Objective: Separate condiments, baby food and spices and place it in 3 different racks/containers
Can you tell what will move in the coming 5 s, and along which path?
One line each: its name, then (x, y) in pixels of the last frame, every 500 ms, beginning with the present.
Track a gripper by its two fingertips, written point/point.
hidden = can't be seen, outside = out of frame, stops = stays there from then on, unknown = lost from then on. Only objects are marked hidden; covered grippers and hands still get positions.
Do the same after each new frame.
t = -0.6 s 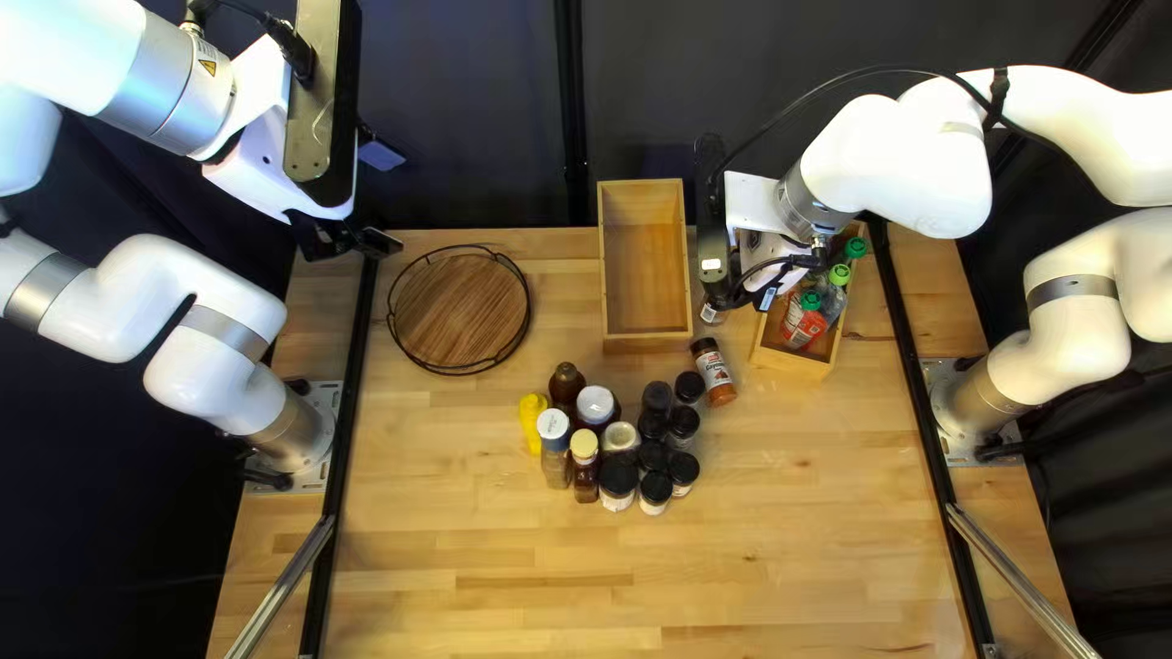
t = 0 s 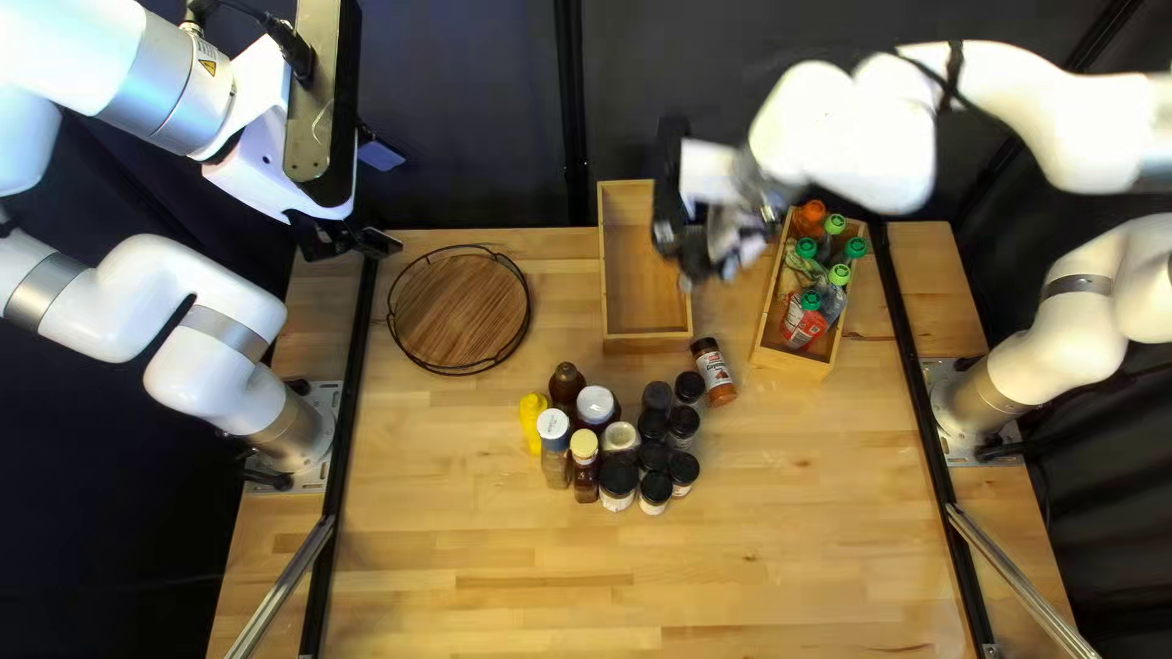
small black-capped spice jar: (690, 267) (663, 254) (646, 241) (645, 234) (643, 236) stops
right gripper: (692, 273)/(692, 245) (664, 258)/(665, 230) (646, 245)/(648, 218) (643, 240)/(647, 213) (652, 257)/(653, 229) (678, 299)/(676, 267) (705, 342)/(698, 305) (727, 387)/(711, 351) (709, 400)/(689, 366) (700, 403)/(680, 375) (701, 398)/(684, 375)

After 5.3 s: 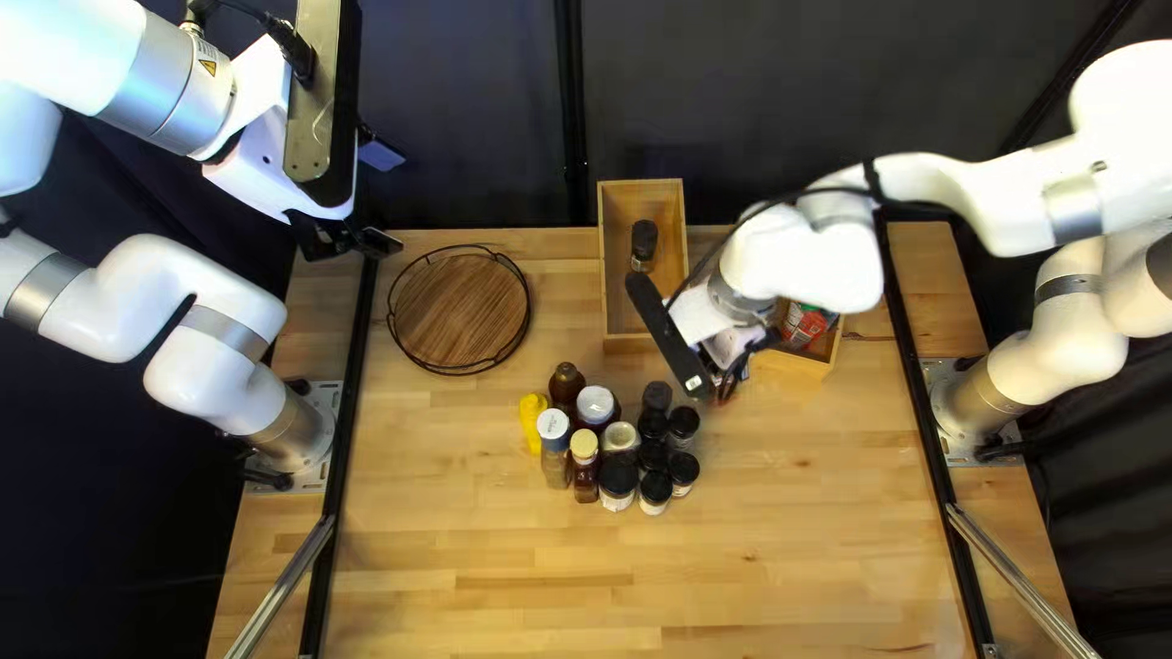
black-capped spice jar with white label: (701, 383) (676, 320) (658, 283) (651, 284) stops
right gripper: (710, 386)/(694, 364) (684, 323)/(669, 300) (666, 287)/(651, 262) (659, 291)/(643, 262) (659, 296)/(643, 263) (680, 333)/(671, 297) (697, 369)/(699, 331) (696, 372)/(707, 335) (696, 373)/(713, 338) stops

